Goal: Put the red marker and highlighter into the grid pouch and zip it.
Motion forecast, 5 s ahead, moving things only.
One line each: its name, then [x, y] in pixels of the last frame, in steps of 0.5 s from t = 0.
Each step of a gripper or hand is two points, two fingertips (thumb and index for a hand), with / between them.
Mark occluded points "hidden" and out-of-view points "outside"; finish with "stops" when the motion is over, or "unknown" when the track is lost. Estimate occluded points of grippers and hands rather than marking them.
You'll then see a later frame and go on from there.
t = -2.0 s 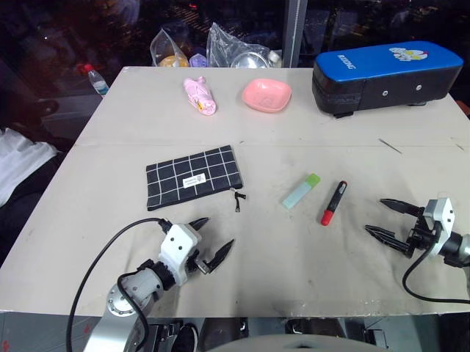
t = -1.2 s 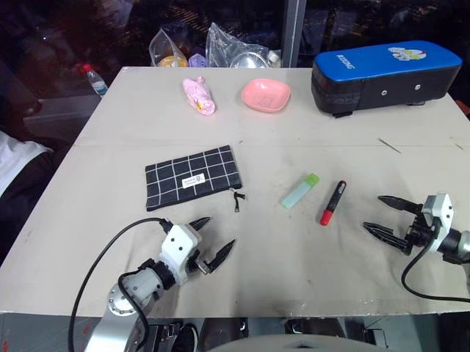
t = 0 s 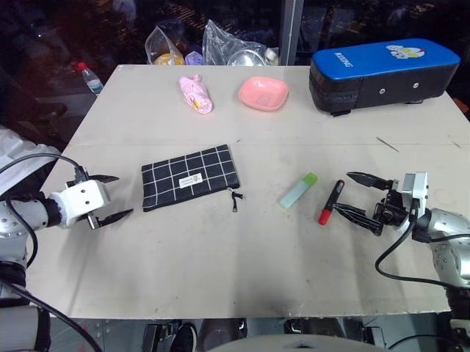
black grid pouch: [193, 177] [209, 172] [222, 166] [235, 161] [239, 144] [239, 139] [258, 143] [266, 146] [265, 148] stops
left gripper: [120, 178]/[134, 209] [164, 167]/[170, 201] [198, 165]/[205, 198] [222, 158]/[222, 194] [227, 153]/[228, 159] [220, 154]/[223, 157] [237, 153]/[240, 156] [246, 158]/[249, 161] [245, 166]/[248, 168] stops
right gripper: [347, 173]/[333, 205] [347, 172]/[333, 204] [348, 172]/[332, 203] [349, 172]/[332, 202] [349, 170]/[332, 199] [348, 166]/[330, 194] [334, 140]/[309, 158] [317, 133]/[295, 147] [304, 132]/[298, 138] [302, 133]/[299, 137] [297, 137]/[295, 141]

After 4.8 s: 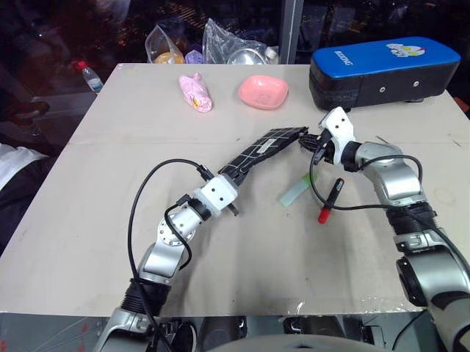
black grid pouch: [262, 150] [265, 148] [265, 147] [265, 147] [265, 147] [272, 147] [277, 150] [278, 161] stops
left gripper: [245, 167]/[248, 169] [246, 165]/[249, 167] [239, 158]/[242, 160] [232, 153]/[235, 155] [229, 150]/[232, 152] [237, 154]/[240, 156] [251, 162]/[253, 165] [258, 172]/[261, 175] [262, 186]/[264, 188] [264, 188]/[265, 191] [261, 182]/[263, 185]
right gripper: [301, 136]/[298, 139] [292, 140]/[290, 144] [291, 142]/[289, 146] [288, 144]/[286, 148] [281, 145]/[280, 149] [276, 144]/[275, 148] [276, 148]/[275, 152] [269, 157]/[269, 161] [264, 169]/[264, 173] [265, 176]/[265, 180] [267, 165]/[267, 168]
human hand: outside outside outside outside outside outside outside outside [13, 220]/[7, 235] [10, 232]/[6, 243] [11, 224]/[9, 239]

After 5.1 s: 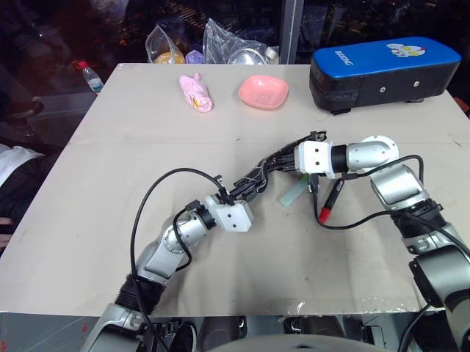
black grid pouch: [279, 161] [274, 157] [272, 157] [270, 158] [268, 157] [265, 154] [263, 151] [265, 147] [268, 146] stops
left gripper: [261, 180]/[263, 183] [253, 175]/[255, 178] [251, 174]/[253, 177] [249, 175]/[251, 178] [248, 175]/[250, 178] [246, 166]/[248, 169] [244, 162]/[246, 165] stops
right gripper: [267, 161]/[267, 165] [297, 147]/[294, 160] [297, 146]/[295, 153] [301, 147]/[299, 151] [294, 149]/[293, 153] [271, 152]/[272, 157] [267, 151]/[267, 159] [284, 120]/[276, 151] [322, 132]/[301, 161] [344, 172]/[315, 188] [333, 185]/[315, 194]
human hand: [12, 221]/[10, 238] [9, 228]/[9, 240] [9, 227]/[10, 235] [8, 234]/[7, 242] [6, 237]/[5, 246] [8, 233]/[7, 243] [7, 233]/[6, 242] [6, 227]/[5, 237] [6, 224]/[5, 233] [9, 223]/[9, 232] [15, 221]/[13, 231]

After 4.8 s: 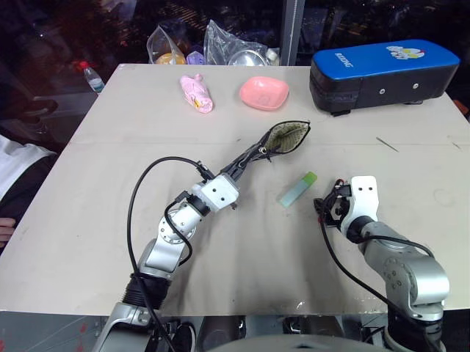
red and black marker: [331, 201] [322, 180] [313, 159] [302, 143] [283, 147] [263, 155] [260, 155] [260, 155] [261, 154] hidden hidden
green highlighter: [298, 189] [298, 189] [298, 189] [298, 189] [298, 189] [298, 189] [298, 189] [308, 168] [321, 142] [299, 133] [276, 143]
left gripper: [241, 163]/[243, 166] [245, 162]/[247, 165] [248, 162]/[250, 165] [252, 161]/[254, 164] [255, 162]/[257, 165] [250, 164]/[252, 167] [246, 164]/[248, 167] [246, 164]/[249, 167] [248, 163]/[250, 166] [251, 163]/[253, 166] [252, 164]/[255, 167]
right gripper: [336, 192]/[315, 202] [327, 171]/[314, 179] [319, 151]/[313, 157] [306, 135]/[308, 141] [281, 141]/[283, 148] [303, 148]/[310, 186] [296, 170]/[305, 202] [306, 155]/[312, 180] [322, 134]/[324, 151] [293, 123]/[296, 143] [287, 102]/[289, 136]

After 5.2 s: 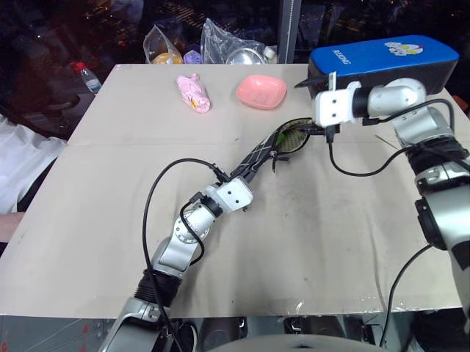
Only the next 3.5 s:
black grid pouch: [272, 145] [276, 146] [276, 148] [276, 149] [279, 149] [284, 153] [264, 158] [261, 165]
left gripper: [253, 164]/[255, 167] [254, 167]/[256, 170] [256, 169]/[259, 172] [257, 169]/[259, 172] [258, 170]/[260, 173] [261, 172]/[263, 175] [242, 175]/[248, 182] [215, 209]/[239, 232]
right gripper: [295, 87]/[296, 129] [309, 145]/[298, 171] [285, 159]/[274, 179] [273, 163]/[269, 170] [287, 157]/[285, 161] [325, 142]/[323, 146] [353, 150]/[335, 161] [368, 183]/[352, 208]

